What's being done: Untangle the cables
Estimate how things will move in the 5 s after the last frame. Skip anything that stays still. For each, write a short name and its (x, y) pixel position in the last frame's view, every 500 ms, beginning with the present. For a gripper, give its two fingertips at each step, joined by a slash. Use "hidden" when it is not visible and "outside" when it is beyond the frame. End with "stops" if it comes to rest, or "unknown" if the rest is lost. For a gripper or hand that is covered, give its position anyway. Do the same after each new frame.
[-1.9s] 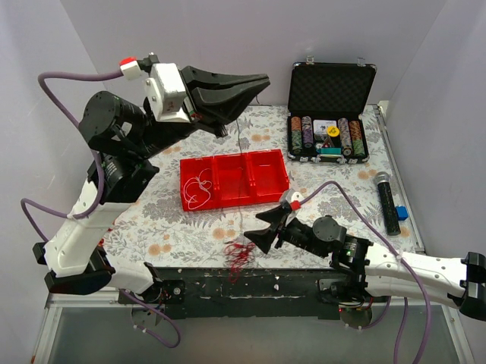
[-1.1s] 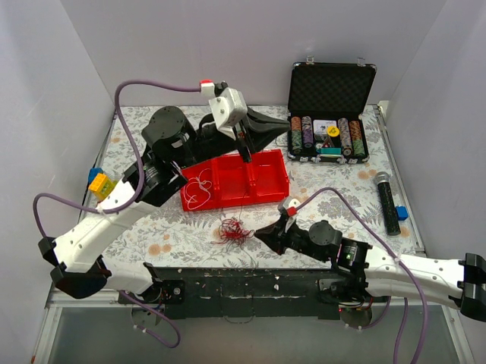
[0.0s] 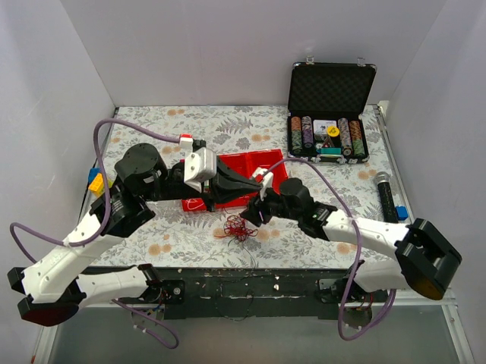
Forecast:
thin black cable: (239, 271) (239, 274) (242, 272) (247, 260) (247, 248) (251, 242) (252, 240) (253, 240) (254, 242) stops
red cable: (237, 227) (237, 228) (240, 231) (249, 227) (259, 224) (260, 224) (259, 227) (254, 227) (250, 224) stops
dark red cable bundle: (238, 228) (238, 229) (240, 232) (249, 228) (259, 225) (260, 225) (259, 228) (254, 228) (250, 226) stops
robot's left gripper: (261, 186)/(261, 187) (246, 204)/(246, 206) (243, 206)/(243, 207) (232, 229)/(233, 230) (234, 205)/(243, 236) (252, 211)/(259, 227) (257, 217)/(257, 218) (253, 219)/(253, 220) (249, 220)/(249, 222) stops
robot's right gripper: (240, 214)/(246, 205) (230, 224)/(235, 212) (226, 231)/(229, 222) (240, 215)/(240, 215) (254, 214)/(254, 214) (257, 211)/(257, 211) (256, 211)/(256, 211) (254, 213)/(255, 211) (254, 209)/(255, 208) (254, 211)/(255, 209) (249, 213)/(252, 208)

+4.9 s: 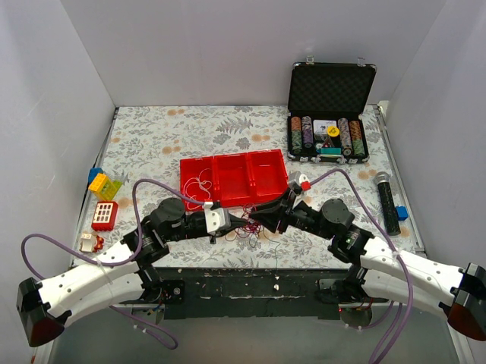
thin black cable: (255, 243) (255, 248) (256, 253) (257, 260) (257, 261) (257, 253) (264, 234) (263, 228) (257, 221) (253, 242) (242, 245)
red cable: (250, 224) (249, 227) (249, 229) (248, 231) (248, 234) (250, 227) (256, 217) (264, 207) (261, 212) (258, 217) (258, 223)
dark red cable bundle: (250, 226) (249, 228) (249, 230) (248, 232) (248, 235) (250, 229) (256, 220) (263, 210) (261, 215) (258, 218) (258, 223)
white cable: hidden hidden hidden hidden hidden hidden (251, 207) (259, 202) (259, 210) (258, 211) (258, 217)
robot's left gripper: (247, 222)/(247, 224) (247, 224)/(247, 226) (246, 228)/(246, 230) (244, 228)/(244, 229) (244, 229)/(244, 231) (244, 229)/(244, 230) (243, 232)/(243, 233) (239, 233)/(239, 251) (247, 187)/(257, 220) (260, 199)/(264, 210) (263, 205)/(263, 207)
robot's right gripper: (250, 213)/(252, 207) (247, 214)/(250, 208) (246, 209)/(246, 209) (250, 212)/(253, 207) (246, 219)/(252, 209) (255, 205)/(255, 205) (278, 178)/(278, 178) (287, 166)/(287, 166) (268, 185)/(268, 185) (264, 194)/(264, 194) (264, 202)/(264, 202)

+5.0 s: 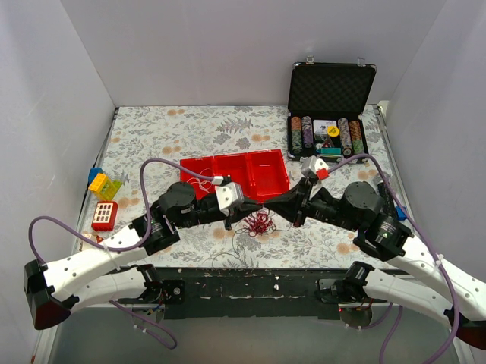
thin black cable: (241, 245) (240, 244) (237, 240) (232, 230) (228, 216) (221, 217) (211, 226) (201, 236) (222, 236) (253, 234) (249, 235)
red cable: (258, 223) (261, 213) (261, 209) (265, 198) (263, 193) (253, 185) (239, 178) (225, 170) (241, 164) (266, 158) (259, 161)
dark red cable bundle: (258, 224) (261, 215) (261, 211) (265, 201) (262, 196) (247, 200) (226, 211) (205, 222) (225, 220) (259, 213) (249, 219)
white cable: (258, 218) (264, 205) (266, 195) (267, 178) (267, 184) hidden hidden hidden hidden hidden hidden
robot's left gripper: (263, 205)/(263, 206) (267, 190)/(268, 192) (270, 191)/(271, 192) (279, 189)/(279, 191) (285, 179)/(285, 181) (267, 133)/(268, 135) (253, 95)/(253, 97) (232, 74)/(233, 76) (260, 102)/(261, 104) stops
robot's right gripper: (264, 202)/(264, 202) (266, 214)/(273, 200) (265, 195)/(273, 185) (250, 189)/(262, 179) (252, 180)/(263, 175) (270, 215)/(276, 212) (278, 234)/(290, 230) (275, 233)/(293, 224) (245, 201)/(266, 179) (249, 189)/(270, 171) (255, 200)/(273, 180)

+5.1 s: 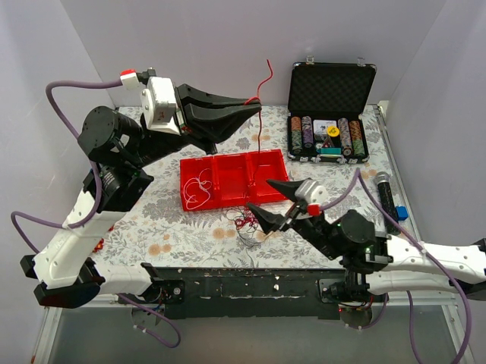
thin black cable: (248, 235) (253, 230) (245, 241) (238, 236) stops
red cable: (257, 162) (260, 152) (257, 150) (251, 140) (226, 126) (216, 136) (209, 140) (249, 138) (268, 133) (276, 123) (279, 118)
dark red cable bundle: (246, 221) (262, 210) (254, 238) (267, 256) (270, 259) stops
robot's left gripper: (260, 101)/(261, 104) (256, 96)/(257, 98) (262, 68)/(263, 70) (236, 19)/(238, 23) outside (181, 11)/(184, 13) (221, 37)/(223, 39) (248, 32)/(250, 35) (300, 32)/(301, 34) (311, 16)/(312, 18) (303, 9)/(305, 11)
robot's right gripper: (246, 202)/(265, 180) (241, 176)/(246, 171) (246, 218)/(247, 217) (256, 240)/(257, 239) (256, 247)/(261, 242) (253, 237)/(262, 229) (247, 214)/(257, 202) (252, 209)/(263, 198) (267, 193)/(280, 185) (276, 186)/(289, 180) (280, 192)/(292, 187)

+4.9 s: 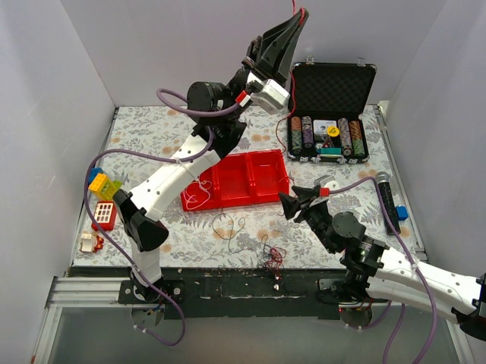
red cable: (283, 119) (258, 111) (273, 110) (277, 111) (272, 110) (266, 131) (267, 159) (267, 171) (267, 178) stops
robot's left gripper: (305, 10)/(307, 11) (297, 2)/(299, 3) (308, 4)/(310, 5) (310, 10)/(311, 11) (309, 17)/(310, 18) (294, 72)/(295, 74) (286, 110)/(287, 112) (288, 131)/(289, 132) (273, 163)/(274, 164) (272, 168)/(274, 170) (267, 157)/(281, 178)
robot's right gripper: (280, 192)/(292, 186) (283, 196)/(294, 191) (284, 195)/(295, 191) (285, 196)/(297, 191) (286, 197)/(297, 193) (290, 201)/(300, 197) (293, 202)/(303, 199) stops

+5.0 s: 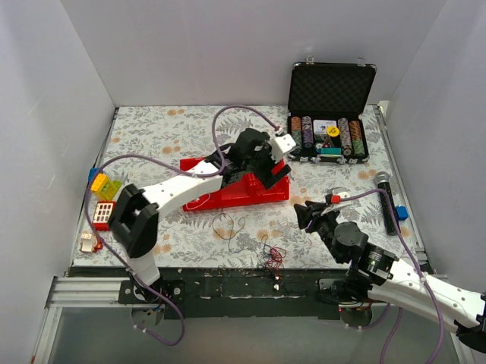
white cable: hidden hidden hidden (282, 218) (283, 202) (221, 174) (203, 174) (202, 179) stops
robot's left gripper: (267, 158)/(281, 179) (258, 226)/(258, 240) (282, 210)/(284, 225) (287, 217)/(287, 218) (289, 191)/(289, 192) (216, 146)/(217, 147) (195, 162)/(196, 163) (188, 161)/(205, 171) (248, 208)/(247, 234) (267, 225)/(264, 242) (272, 230)/(270, 242)
robot's right gripper: (295, 204)/(305, 201) (295, 207)/(305, 204) (300, 209)/(310, 207) (302, 208)/(311, 206) (298, 198)/(312, 194) (295, 194)/(308, 189) (294, 195)/(307, 190) (295, 196)/(309, 191) (287, 211)/(299, 205) (278, 250)/(288, 244) (278, 254)/(280, 253)

